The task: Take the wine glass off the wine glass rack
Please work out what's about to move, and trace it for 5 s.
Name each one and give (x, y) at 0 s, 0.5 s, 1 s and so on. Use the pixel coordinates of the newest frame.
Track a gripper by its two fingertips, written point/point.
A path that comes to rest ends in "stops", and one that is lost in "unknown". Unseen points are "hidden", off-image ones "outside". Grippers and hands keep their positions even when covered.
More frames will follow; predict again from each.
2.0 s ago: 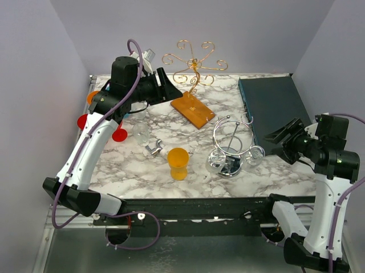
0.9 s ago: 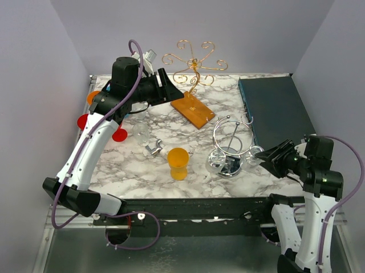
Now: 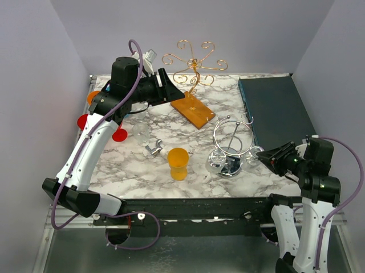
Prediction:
clear wine glass: (254, 156) (256, 159) (259, 160) (260, 160) (263, 161) (270, 162) (278, 143) (281, 94) (278, 56) (258, 42) (234, 33)
robot's left gripper: (175, 98)/(184, 95) (176, 98)/(185, 96) (176, 98)/(185, 96) (175, 98)/(185, 96) (176, 99)/(185, 96) (176, 99)/(185, 96) (176, 98)/(185, 95) (180, 87)/(189, 83) (187, 65)/(195, 61) (198, 50)/(204, 44) (195, 41)/(197, 33)
robot's right gripper: (259, 154)/(261, 157) (260, 153)/(261, 155) (261, 152)/(262, 153) (262, 152)/(262, 152) (265, 152)/(265, 152) (271, 155)/(272, 155) (281, 135)/(282, 135) (287, 82)/(287, 83) (288, 44)/(288, 45) (254, 25)/(254, 26) (238, 15)/(238, 16)

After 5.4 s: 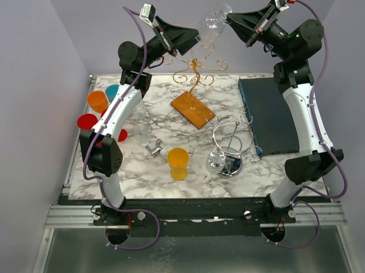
clear wine glass: (213, 26) (211, 25) (209, 25) (199, 35) (185, 48) (150, 92) (127, 138) (123, 148) stops
robot's left gripper: (199, 36)/(196, 29) (201, 32)/(196, 29) (199, 27)/(199, 26) (203, 31)/(203, 31) (185, 44)/(186, 43) (154, 88)/(154, 88) (134, 142)/(134, 141) (129, 145)/(129, 144) (132, 144)/(133, 143) stops
robot's right gripper: (227, 16)/(227, 16) (225, 17)/(225, 18) (227, 20)/(227, 20) (236, 21)/(231, 33) (243, 34)/(245, 49) (241, 48)/(250, 61) (238, 59)/(248, 71) (237, 63)/(247, 75) (236, 65)/(246, 77) (235, 66)/(245, 78) (235, 68)/(245, 79)

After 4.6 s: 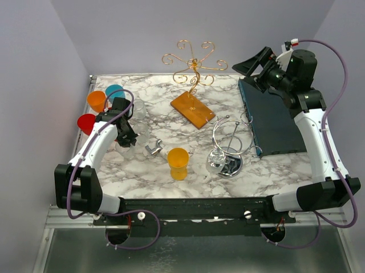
robot's left gripper: (133, 145)/(133, 145) (132, 145)/(133, 144) (131, 146)/(133, 145) (130, 147)/(134, 145) (126, 140)/(133, 136) (130, 126)/(138, 121) (152, 129)/(161, 125) (170, 138)/(179, 135) (176, 137)/(185, 135) (179, 135)/(189, 132) (181, 135)/(192, 132)
robot's right gripper: (235, 67)/(245, 78) (235, 68)/(245, 79) (234, 69)/(245, 80) (234, 69)/(244, 81) (234, 69)/(244, 81) (239, 72)/(251, 83) (249, 114)/(260, 121) (240, 134)/(250, 142) (238, 137)/(249, 146) (227, 140)/(239, 148) (222, 149)/(232, 156)

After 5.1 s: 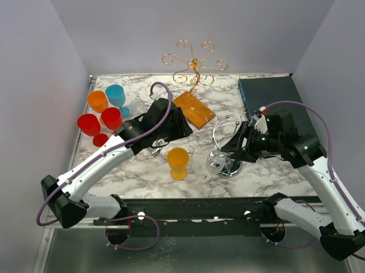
robot's left gripper: (182, 134)/(192, 132) (184, 134)/(194, 131) (185, 134)/(195, 131) (190, 139)/(200, 136) (194, 144)/(203, 140) (198, 146)/(206, 142) (197, 147)/(206, 142) (198, 147)/(206, 143) (199, 149)/(207, 144) (202, 154)/(209, 149) (207, 158)/(213, 152)
robot's right gripper: (222, 149)/(231, 156) (220, 153)/(226, 158) (221, 155)/(225, 159) (222, 155)/(224, 158) (222, 155)/(222, 156) (221, 155)/(223, 157) (221, 154)/(224, 157) (222, 156)/(223, 157) (222, 156)/(222, 156) stops

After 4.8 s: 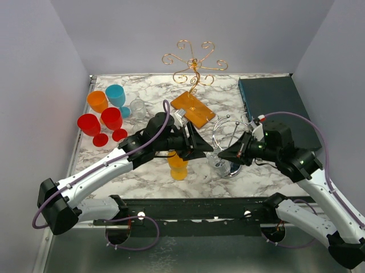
clear wine glass: (218, 162) (218, 162) (216, 161) (213, 161) (210, 160) (207, 158) (205, 156) (202, 150) (195, 137) (193, 129) (190, 121)
robot's left gripper: (206, 156)/(213, 150) (210, 160)/(215, 156) (211, 160)/(213, 158) (209, 161)/(211, 159) (207, 159)/(209, 157) (205, 159)/(207, 157) (203, 155)/(205, 154) (200, 148)/(202, 146) (196, 135)/(197, 134) (192, 122)/(192, 121) (190, 117)/(190, 117)
robot's right gripper: (220, 155)/(220, 155) (219, 156)/(219, 156) (218, 157)/(218, 157) (217, 157)/(217, 157) (215, 155)/(215, 155) (213, 155)/(213, 155) (211, 152)/(211, 152) (208, 145)/(208, 145) (204, 132)/(204, 132) (199, 119)/(199, 119) (197, 110)/(197, 111)

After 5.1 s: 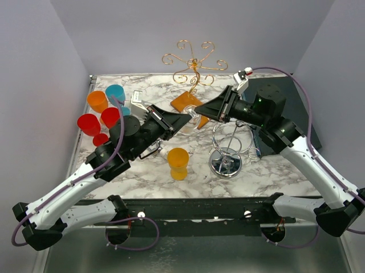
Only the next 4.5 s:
clear wine glass: (190, 119) (191, 108) (196, 94) (209, 80) (210, 74) (211, 68) (214, 67) (219, 68) (216, 66) (202, 70)
robot's left gripper: (190, 117)/(191, 116) (189, 113)/(189, 113) (189, 87)/(189, 86) (206, 77)/(206, 76) (199, 65)/(199, 64) (196, 63)/(196, 62) (194, 63)/(194, 62) (196, 72)/(193, 63) (183, 91)/(188, 76) (147, 84)/(158, 71)
robot's right gripper: (196, 107)/(198, 109) (200, 92)/(206, 98) (216, 82)/(213, 89) (223, 79)/(213, 82) (228, 79)/(217, 79) (225, 74)/(220, 74) (225, 72)/(225, 72) (229, 69)/(229, 69) (228, 62)/(228, 62) (208, 66)/(208, 66)

